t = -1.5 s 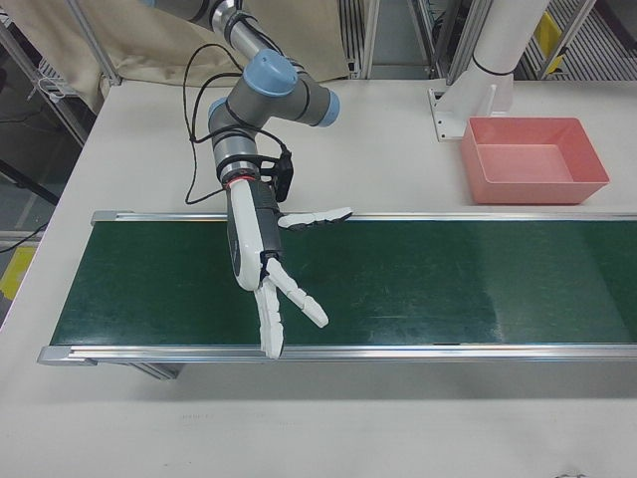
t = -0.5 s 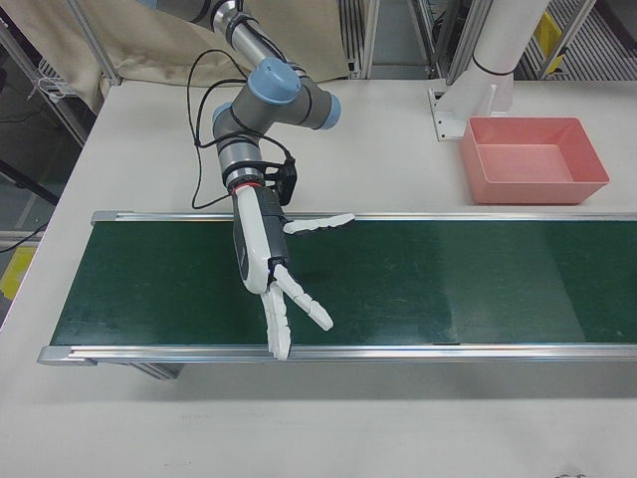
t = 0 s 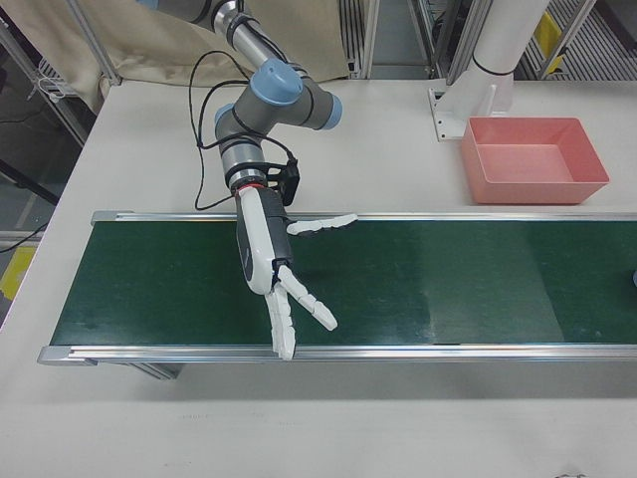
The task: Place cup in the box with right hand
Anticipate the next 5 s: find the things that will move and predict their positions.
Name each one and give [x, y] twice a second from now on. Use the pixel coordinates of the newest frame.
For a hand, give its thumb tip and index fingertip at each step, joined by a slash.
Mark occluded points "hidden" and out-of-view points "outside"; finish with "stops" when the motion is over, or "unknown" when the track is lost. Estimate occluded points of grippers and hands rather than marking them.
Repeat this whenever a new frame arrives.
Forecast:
blue plastic cup: [635, 278] [627, 273] [619, 268] [604, 266] [583, 265] [563, 265] [540, 265] [517, 265] [495, 265] [473, 265] [450, 265]
five-fingered robot hand: [356, 217]/[334, 327] [359, 220]/[337, 326] [362, 222]/[340, 326] [364, 222]/[343, 325] [365, 219]/[346, 324] [366, 216]/[348, 323] [371, 216]/[357, 321] [379, 216]/[367, 319] [385, 216]/[375, 316] [392, 216]/[383, 314] [398, 216]/[390, 313]

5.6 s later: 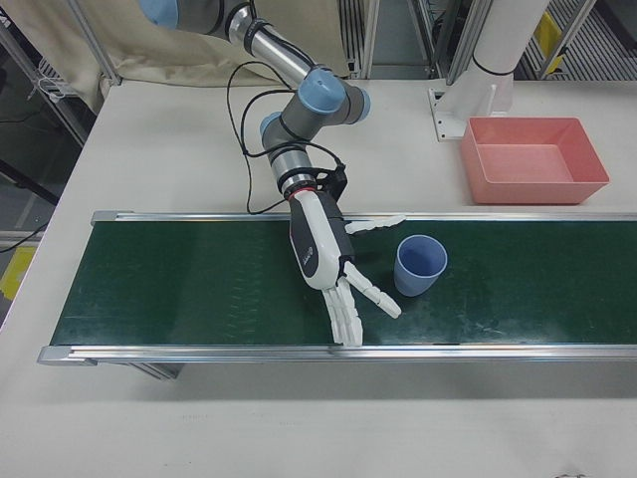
blue plastic cup: [420, 265] [401, 263] [382, 262] [388, 247] [415, 220] [442, 194] [514, 128] [540, 97] [536, 97] stops
five-fingered robot hand: [405, 217]/[399, 315] [403, 228]/[400, 308] [402, 238]/[400, 301] [417, 228]/[420, 282] [445, 200]/[458, 254] [473, 172]/[495, 226] [534, 102]/[574, 143] [553, 70]/[598, 100] [548, 69]/[595, 103] [547, 71]/[599, 109] [547, 73]/[599, 110]

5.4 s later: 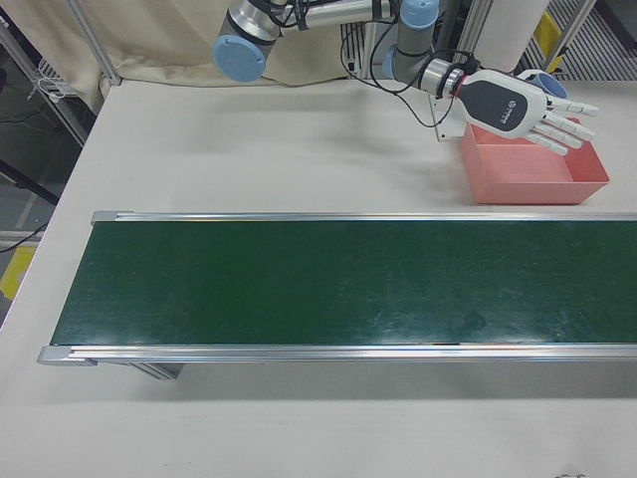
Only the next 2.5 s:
blue plastic cup: [535, 100] [518, 135] [503, 168] [519, 172] [530, 174] [530, 174]
five-fingered robot hand: [546, 74]/[598, 112] [546, 61]/[593, 116] [545, 50]/[587, 121] [524, 79]/[562, 162] [460, 134]/[470, 229] [313, 235]/[255, 341]

